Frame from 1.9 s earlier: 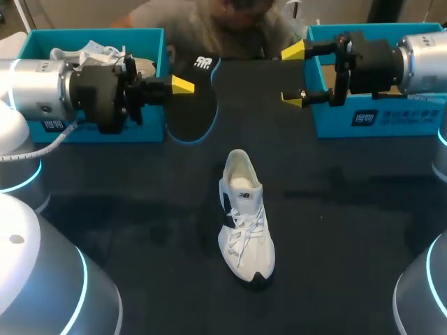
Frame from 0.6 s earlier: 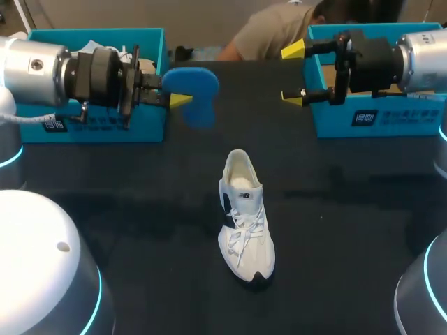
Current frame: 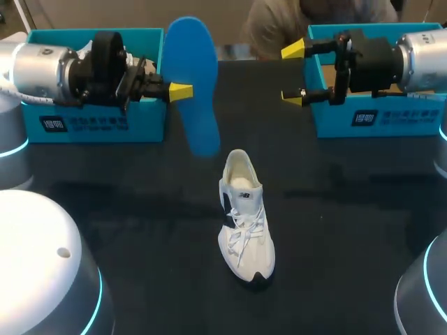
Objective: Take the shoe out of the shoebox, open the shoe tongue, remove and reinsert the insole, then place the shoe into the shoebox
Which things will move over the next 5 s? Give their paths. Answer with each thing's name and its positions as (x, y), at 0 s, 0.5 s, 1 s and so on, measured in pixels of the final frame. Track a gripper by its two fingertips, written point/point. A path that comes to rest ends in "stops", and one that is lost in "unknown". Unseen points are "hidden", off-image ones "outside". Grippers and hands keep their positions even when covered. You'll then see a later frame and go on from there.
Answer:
black and blue insole: (193, 84) (194, 88) (200, 105) (210, 117) (212, 121) (214, 124) stops
robot's left gripper: (193, 88)/(192, 90) (193, 87)/(192, 87) (199, 95)/(198, 94) (207, 103)/(207, 101) (211, 106)/(211, 104) (214, 109)/(214, 107) stops
robot's right gripper: (281, 58)/(282, 94) (281, 58)/(282, 94) (281, 58)/(282, 94) (277, 64)/(281, 98) (266, 65)/(280, 97) (248, 57)/(273, 88) (225, 48)/(261, 78) (205, 42)/(250, 64) (207, 54)/(256, 64) (201, 66)/(250, 69) (192, 68)/(240, 67)

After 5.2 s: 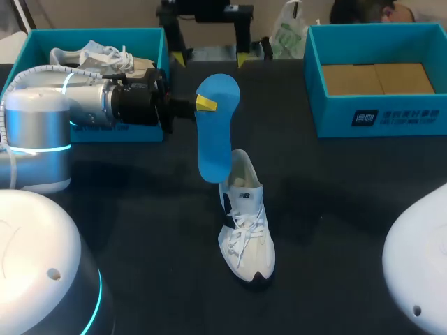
black and blue insole: (216, 126) (216, 126) (216, 126) (216, 126) (216, 126) (216, 126) (216, 126) (217, 117) (215, 103) (210, 86) (210, 81)
robot's left gripper: (216, 109)/(216, 107) (216, 109)/(216, 107) (216, 109)/(216, 107) (216, 109)/(216, 107) (216, 109)/(216, 107) (216, 109)/(216, 107) (216, 109)/(215, 107) (216, 107)/(216, 106) (217, 97)/(216, 96) (208, 90)/(207, 91) (209, 91)/(209, 93)
robot's right gripper: (187, 65)/(236, 65) (208, 61)/(257, 68) (235, 60)/(282, 74) (252, 69)/(293, 89) (263, 75)/(295, 102) (270, 79)/(289, 110) (277, 89)/(285, 121) (280, 94)/(283, 123) stops

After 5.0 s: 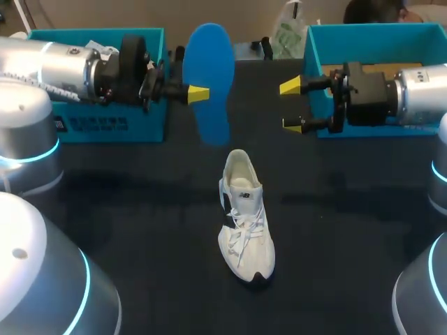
black and blue insole: (210, 81) (203, 90) (192, 95) (191, 104) (193, 103) (196, 100) (198, 100) (212, 99) (228, 97) (237, 97) (240, 100)
robot's left gripper: (209, 91)/(209, 93) (202, 101)/(202, 103) (192, 100)/(192, 103) (192, 102)/(192, 105) (191, 95)/(191, 97) (194, 101)/(195, 101) (197, 102)/(197, 103) (213, 101)/(213, 102) (228, 96)/(228, 98) (237, 98)/(238, 99) (234, 94)/(235, 102)
robot's right gripper: (280, 93)/(283, 122) (280, 93)/(283, 122) (280, 93)/(283, 122) (280, 93)/(283, 122) (280, 93)/(283, 122) (280, 93)/(283, 122) (266, 98)/(269, 126) (245, 100)/(251, 126) (236, 109)/(239, 120) (234, 112)/(235, 116) (235, 113)/(235, 115)

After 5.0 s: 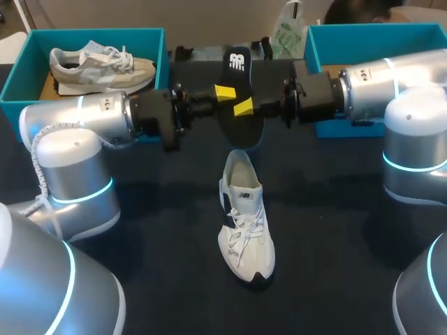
black and blue insole: (240, 100) (246, 95) (248, 88) (249, 86) (248, 88) (247, 90) (245, 93) (242, 103) (242, 109) (241, 112) (242, 113)
robot's left gripper: (234, 94)/(235, 102) (210, 80)/(213, 112) (201, 81)/(201, 120) (200, 82)/(201, 122) (197, 103)/(192, 143) (194, 132)/(187, 170) (195, 152)/(189, 188) (199, 157)/(193, 193) (208, 163)/(203, 198) (211, 163)/(207, 198) (211, 163)/(207, 198)
robot's right gripper: (235, 113)/(235, 115) (241, 112)/(241, 113) (244, 107)/(244, 107) (244, 108)/(244, 108) (245, 112)/(245, 112) (244, 114)/(244, 114) (241, 121)/(241, 121) (239, 130)/(239, 130) (237, 136)/(237, 136) (236, 140)/(236, 140) (236, 140)/(236, 140)

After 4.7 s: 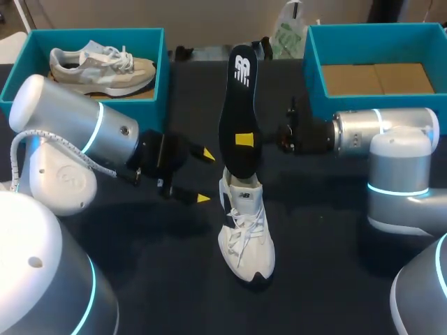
black and blue insole: (241, 114) (243, 113) (243, 115) (242, 122) (241, 128) (239, 135) (240, 148) (238, 158) (238, 164) (240, 161) (241, 160)
robot's left gripper: (211, 163)/(207, 198) (212, 165)/(208, 199) (212, 162)/(211, 193) (212, 167)/(213, 196) (218, 167)/(217, 197) (222, 167)/(221, 197) stops
robot's right gripper: (236, 140)/(236, 140) (236, 140)/(236, 140) (238, 141)/(238, 140) (238, 147)/(238, 147) (236, 152)/(236, 151) (234, 157)/(234, 156) (235, 169)/(235, 168) (236, 179)/(236, 179) (235, 184)/(235, 183) (234, 180)/(234, 175) (237, 168)/(237, 166)

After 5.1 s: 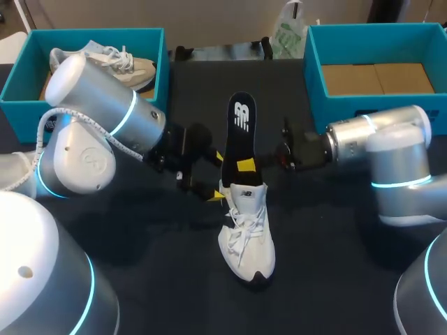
black and blue insole: (242, 160) (242, 174) (241, 182) (242, 181) (243, 186) (243, 196) (243, 198) (243, 200) (243, 204) (244, 209) (245, 213)
robot's right gripper: (238, 167)/(238, 167) (238, 180)/(238, 180) (238, 188)/(238, 188) (238, 174)/(238, 172) (239, 179)/(239, 179) (238, 190)/(238, 190) (238, 180)/(238, 178) (237, 173)/(237, 172) (238, 187)/(238, 187) (237, 185)/(237, 184) (236, 178)/(236, 177)

